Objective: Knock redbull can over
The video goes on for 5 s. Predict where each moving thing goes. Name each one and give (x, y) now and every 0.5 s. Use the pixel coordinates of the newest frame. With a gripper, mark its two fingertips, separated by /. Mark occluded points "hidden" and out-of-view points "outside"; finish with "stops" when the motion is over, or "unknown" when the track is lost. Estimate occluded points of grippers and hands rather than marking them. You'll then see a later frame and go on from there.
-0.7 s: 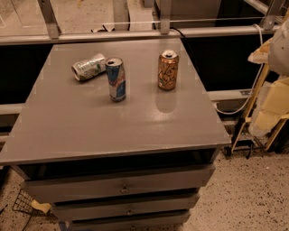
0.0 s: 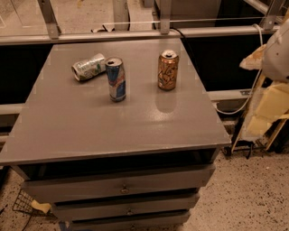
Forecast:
blue and silver Red Bull can: (116, 79) (116, 79) (116, 79) (116, 79) (116, 79) (116, 79) (116, 79) (116, 79) (116, 79) (114, 80) (112, 75)
robot gripper with yellow fingers: (245, 138)/(241, 65) (226, 139)/(221, 72) (207, 140)/(202, 78) (185, 135)/(181, 79) (161, 121)/(165, 72) (143, 111)/(153, 67) (130, 105)/(145, 63) (114, 97)/(132, 55) (105, 93)/(122, 56) (98, 87)/(112, 61) (98, 80)/(107, 60)

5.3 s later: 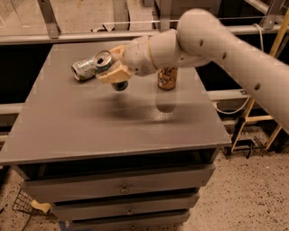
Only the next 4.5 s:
blue and silver Red Bull can: (111, 71) (107, 79) (103, 92) (101, 100) (101, 100) (104, 102) (107, 104) (101, 102) stops
robot gripper with yellow fingers: (98, 78)/(105, 55) (97, 89)/(96, 65) (98, 107)/(92, 88) (99, 116)/(91, 99) (100, 117)/(92, 100) (107, 119)/(84, 95) (113, 122)/(77, 90) (116, 119)/(79, 86) (125, 111)/(87, 75) (138, 98)/(99, 60)

